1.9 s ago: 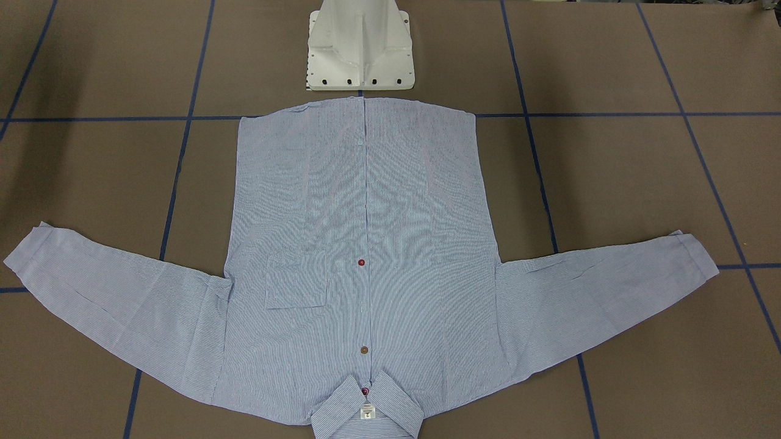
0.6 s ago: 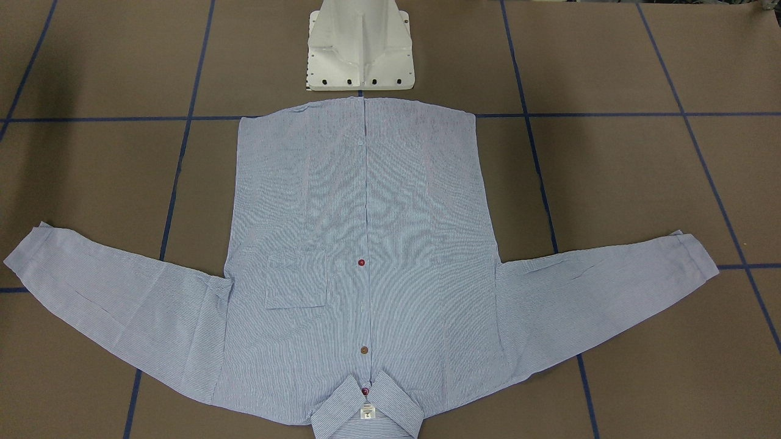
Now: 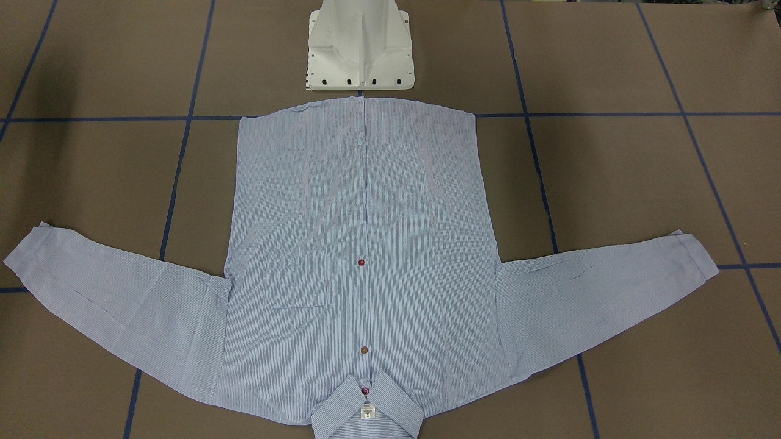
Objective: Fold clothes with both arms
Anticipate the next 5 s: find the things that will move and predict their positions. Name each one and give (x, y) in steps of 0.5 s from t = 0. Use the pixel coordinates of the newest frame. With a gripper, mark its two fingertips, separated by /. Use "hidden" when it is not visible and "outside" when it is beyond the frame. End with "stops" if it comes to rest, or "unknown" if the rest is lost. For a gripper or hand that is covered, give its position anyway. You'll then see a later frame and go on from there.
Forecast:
blue striped shirt: (362, 274) (362, 274) (362, 274) (362, 274) (362, 274) (362, 274) (362, 274) (372, 273) (382, 272) (390, 271) (398, 270)
robot's right gripper: outside outside (18, 215)/outside (40, 227)/(9, 225) (46, 230)/(20, 228) (51, 231)/(28, 229) (43, 231)/(41, 230) (53, 231)/(53, 231) (152, 255)/(151, 255) (300, 285)/(299, 285) (386, 289)/(386, 289)

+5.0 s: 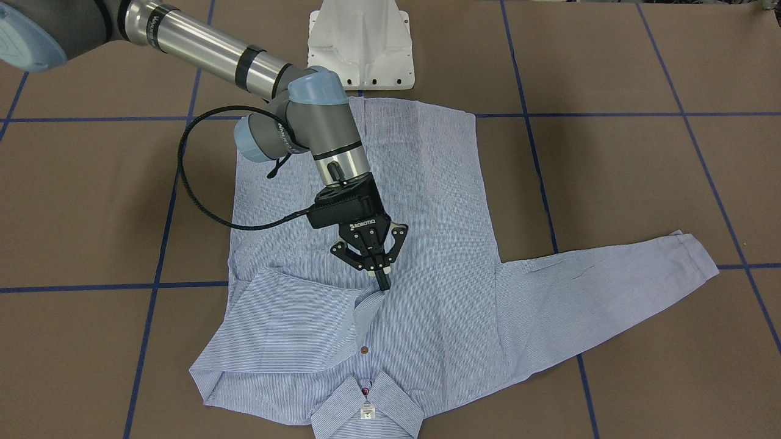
robot's left gripper: outside outside outside outside outside outside outside/(762, 194) (758, 225)/(716, 213) (717, 235)/(691, 229) (704, 247)/(684, 244) (694, 249)/(683, 247)
robot's right gripper: (384, 289)/(384, 289) (413, 280)/(413, 280) (431, 254)/(431, 254) (446, 241)/(431, 244) (448, 244)/(403, 244) (356, 272)/(299, 272) (158, 253)/(93, 264) (27, 221)/outside outside stops

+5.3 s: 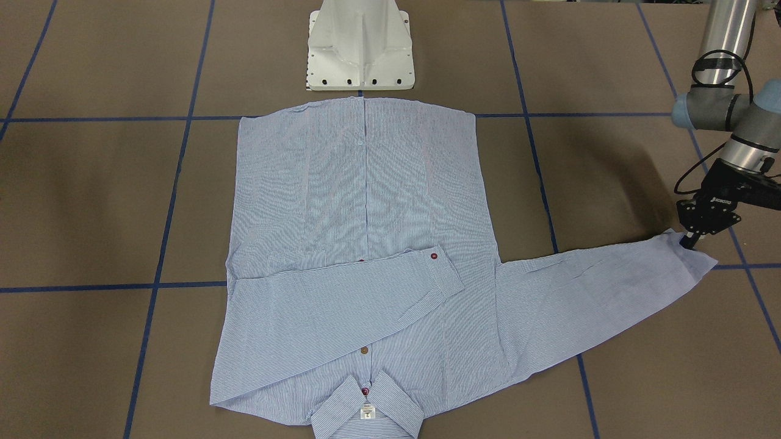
blue striped shirt: (400, 270) (391, 268) (382, 267) (373, 266) (366, 265) stops
robot's left gripper: (684, 248)/(684, 248) (655, 240)/(655, 239) (578, 242)/(577, 242) (417, 232)/(417, 232) (344, 228)/(343, 228) (324, 228)/(324, 228) (310, 229)/(297, 221) (343, 217)/(304, 193) (413, 178)/(375, 154) (482, 158)/(445, 141) (491, 142)/(456, 132)
robot's right gripper: outside outside outside outside outside outside outside (35, 200)/outside (152, 159)/(101, 164) (217, 123)/(174, 124) (227, 112)/(185, 112)

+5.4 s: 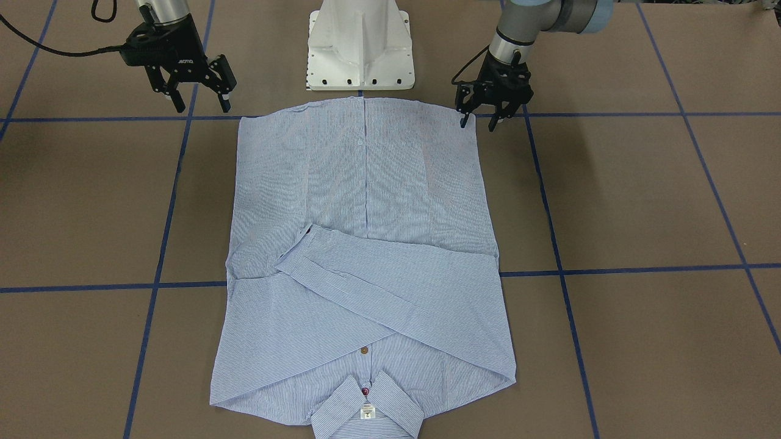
robot's left gripper: (490, 132)/(461, 128) (480, 124)/(464, 122) (479, 124)/(463, 122) (477, 125)/(465, 123) (469, 120)/(468, 120) (463, 115)/(463, 115) (455, 114)/(455, 114) stops
robot's right gripper: (227, 112)/(185, 112) (227, 112)/(185, 112) (228, 112)/(186, 112) (228, 112)/(186, 112) (229, 111)/(187, 112) (231, 109)/(189, 110) (242, 103)/(205, 102) (248, 112)/(226, 112) (244, 121)/(227, 120) stops

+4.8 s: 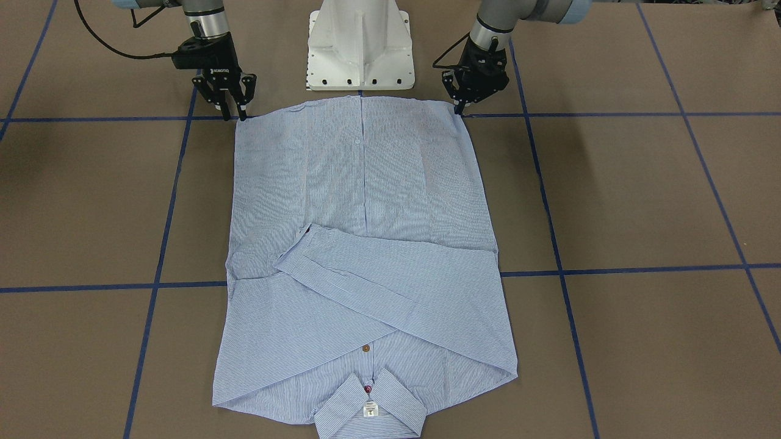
blue striped shirt: (362, 263) (362, 263) (362, 263) (362, 263) (362, 262) (367, 246) (371, 228) (376, 212) (378, 229) (380, 246) (381, 254)
robot's left gripper: (457, 114)/(457, 114) (457, 114)/(457, 114) (457, 114)/(457, 114) (457, 114)/(457, 114) (452, 97)/(451, 97) (469, 19)/(469, 19) (472, 42)/(472, 42) (489, 131)/(489, 131) (507, 198)/(507, 198) (510, 259)/(510, 259) (519, 290)/(519, 290)
robot's right gripper: (244, 120)/(229, 120) (242, 121)/(233, 121) (246, 119)/(237, 119) (243, 120)/(243, 120) (239, 106)/(239, 106) (228, 42)/(228, 42) (233, 49)/(233, 49) (245, 119)/(245, 119) (247, 200)/(247, 200) (260, 278)/(260, 278) (244, 305)/(244, 305)

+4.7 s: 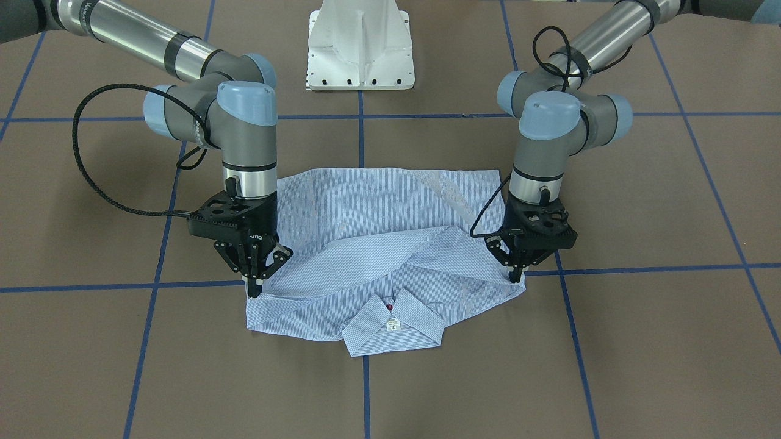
blue striped shirt: (381, 252) (381, 255) (381, 257) (380, 259) (379, 261) (378, 262) (378, 262) (378, 262) (389, 264) (403, 267) (416, 270)
robot's left gripper: (513, 278)/(513, 278) (523, 292)/(523, 292) (532, 294)/(531, 294) (547, 296)/(525, 289) (559, 275)/(513, 257) (546, 220)/(507, 203) (523, 198)/(488, 184) (507, 192)/(480, 182) (491, 186)/(490, 186) (507, 181)/(506, 181) (548, 233)/(547, 233)
robot's right gripper: (258, 293)/(258, 293) (237, 310)/(237, 310) (236, 315)/(236, 315) (245, 315)/(232, 312) (262, 307)/(218, 300) (267, 299)/(220, 292) (271, 295)/(223, 288) (273, 292)/(226, 286) (273, 289)/(226, 283) (276, 287)/(229, 282) (283, 282)/(237, 276)

